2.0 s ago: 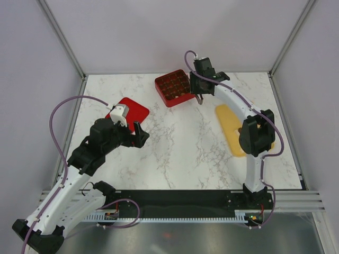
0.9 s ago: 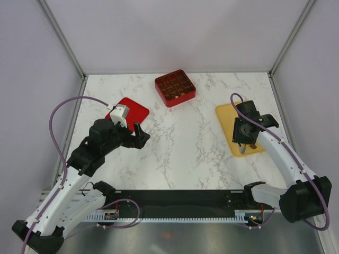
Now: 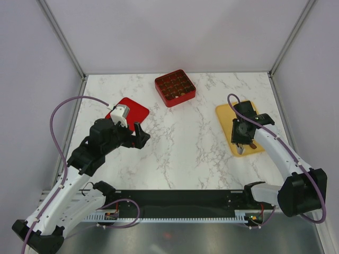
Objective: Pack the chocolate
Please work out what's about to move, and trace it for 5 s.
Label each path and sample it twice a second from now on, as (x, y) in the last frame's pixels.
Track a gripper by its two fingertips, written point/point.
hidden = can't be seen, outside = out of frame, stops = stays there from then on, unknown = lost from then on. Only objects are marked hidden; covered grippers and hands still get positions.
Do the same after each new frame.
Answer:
metal tongs: (239, 141) (232, 116) (196, 91) (189, 91) (186, 93) (188, 93) (206, 103) (239, 127) (243, 137) (243, 138) (239, 131)
white square chocolate: hidden (227, 105) (189, 79) (183, 80) (180, 84) (180, 87) stops
robot's right gripper: (234, 143)/(239, 144) (230, 120)/(234, 121) (194, 93)/(198, 92) (186, 91)/(190, 91) (184, 95)/(188, 95) (184, 94)/(190, 94) (199, 95)/(205, 94) (235, 127)/(242, 128) (238, 138)/(246, 139) (238, 140)/(244, 140) (237, 137)/(241, 137)

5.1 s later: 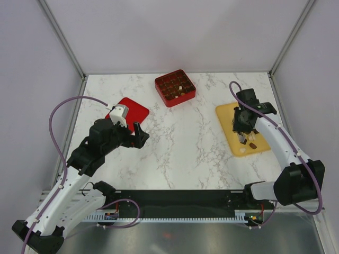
metal tongs: (238, 130) (207, 99) (186, 92) (183, 94) (183, 98) (195, 100) (231, 120) (244, 131) (247, 138) (246, 139) (244, 140)
brown rectangular chocolate: hidden (200, 89) (179, 82) (177, 84) hidden (176, 90) stops
robot's right gripper: (235, 131)/(239, 132) (204, 100)/(208, 100) (184, 94)/(187, 94) (180, 95)/(184, 95) (178, 99)/(184, 98) (186, 95)/(192, 94) (229, 121)/(236, 121) (242, 134)/(251, 136) (243, 141)/(251, 143) (240, 139)/(248, 141) (239, 139)/(245, 141)

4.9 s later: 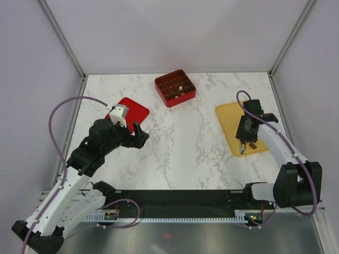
metal tongs: (244, 141) (243, 132) (219, 106) (177, 91) (174, 92) (173, 94) (183, 97) (215, 120) (241, 144) (242, 151) (244, 149)
dark rounded chocolate: hidden hidden (215, 96) (171, 81) (167, 82) (166, 87) (168, 94) (168, 97) stops
robot's right gripper: (239, 139)/(246, 141) (239, 132)/(244, 134) (216, 106)/(221, 107) (176, 91)/(180, 91) (172, 93)/(176, 93) (170, 96)/(176, 96) (175, 95)/(181, 94) (218, 118)/(226, 119) (236, 144)/(243, 146) (237, 149)/(244, 151) (240, 149)/(248, 151)

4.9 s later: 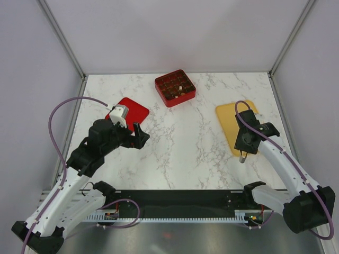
metal tongs: (244, 149) (246, 151) (245, 149) (242, 146) (231, 132) (205, 97) (191, 86) (189, 89) (194, 85) (225, 114) (240, 132)
dark square chocolate: hidden hidden hidden hidden hidden (190, 72) (186, 75) (184, 80) (185, 83) stops
robot's right gripper: (239, 149)/(247, 151) (242, 148)/(251, 151) (239, 152)/(247, 155) (236, 150)/(242, 152) (235, 136)/(240, 138) (209, 90)/(213, 91) (188, 87)/(193, 87) (186, 90)/(192, 90) (189, 84)/(195, 84) (222, 107)/(230, 108) (238, 136)/(246, 139)

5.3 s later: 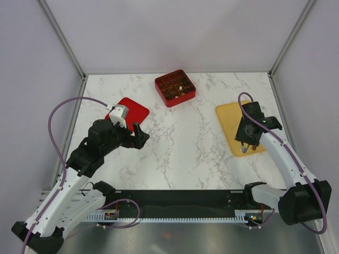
metal tongs: (245, 139) (246, 143) (245, 142) (234, 127) (200, 94) (187, 88) (183, 88) (183, 88) (205, 102) (227, 118) (233, 132)
white round chocolate: hidden hidden hidden hidden (191, 78) (181, 77) (177, 80) (176, 83) stops
robot's right gripper: (239, 140)/(248, 143) (240, 142)/(249, 146) (242, 144)/(246, 145) (239, 130)/(243, 132) (201, 94)/(204, 95) (182, 85)/(186, 85) (180, 90)/(185, 91) (180, 89)/(185, 89) (197, 93)/(203, 93) (232, 129)/(239, 131) (237, 148)/(246, 151)

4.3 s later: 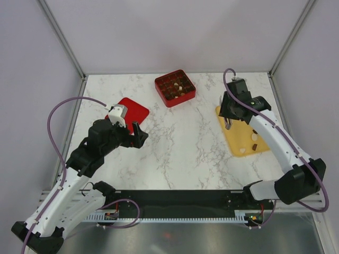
metal tongs: (225, 114) (231, 127) (237, 140) (243, 154) (242, 155) (241, 153) (239, 143) (237, 132) (220, 108) (192, 95) (177, 92)
white heart chocolate: (243, 150) hidden hidden hidden hidden hidden hidden (233, 116) (216, 96) (186, 83) (170, 79)
robot's right gripper: (222, 114)/(228, 115) (237, 144)/(245, 146) (237, 151)/(247, 155) (237, 155)/(246, 159) (236, 155)/(242, 158) (236, 156)/(244, 159) (236, 158)/(243, 161) (237, 147)/(242, 149) (215, 105)/(220, 106) (181, 89)/(185, 89) (174, 93)/(179, 92)

